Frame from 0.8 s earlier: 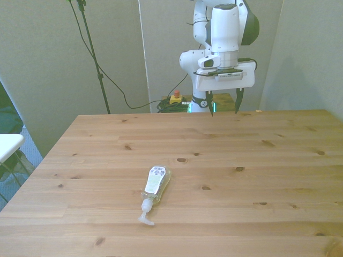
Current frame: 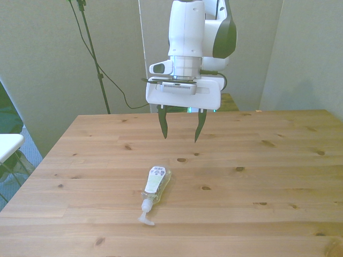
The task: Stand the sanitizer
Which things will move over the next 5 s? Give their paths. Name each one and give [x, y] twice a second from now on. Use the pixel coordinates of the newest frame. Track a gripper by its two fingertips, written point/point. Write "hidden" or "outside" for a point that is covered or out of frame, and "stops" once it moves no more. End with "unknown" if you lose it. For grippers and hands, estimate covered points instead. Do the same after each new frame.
clear pump sanitizer bottle: [154, 191] [154, 191] [154, 191] [154, 191] [154, 191] [154, 191] [154, 190] [157, 177] [161, 168] [172, 170] [181, 179]
robot gripper with dark fingers: [166, 139]/[195, 142] [138, 165]/[167, 175] [138, 200]/[168, 212] [134, 203]/[163, 215] [133, 205]/[158, 217] [137, 207]/[153, 214] [141, 208]/[150, 213] [140, 183]/[151, 189] [144, 164]/[154, 170] [156, 161]/[167, 167] [165, 168]/[176, 174]

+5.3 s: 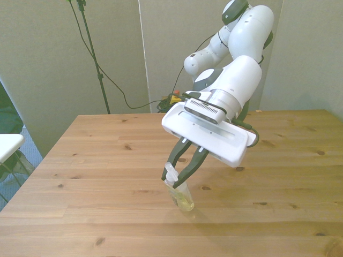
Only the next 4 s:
clear pump sanitizer bottle: [178, 190] [177, 194] [178, 201] [178, 198] stops
robot gripper with dark fingers: [163, 180]/[174, 188] [162, 184]/[173, 193] [164, 190]/[175, 199] [165, 186]/[178, 197] [167, 181]/[188, 197] [175, 169]/[205, 187] [185, 159]/[216, 171] [190, 163]/[219, 170] [192, 165]/[221, 170]

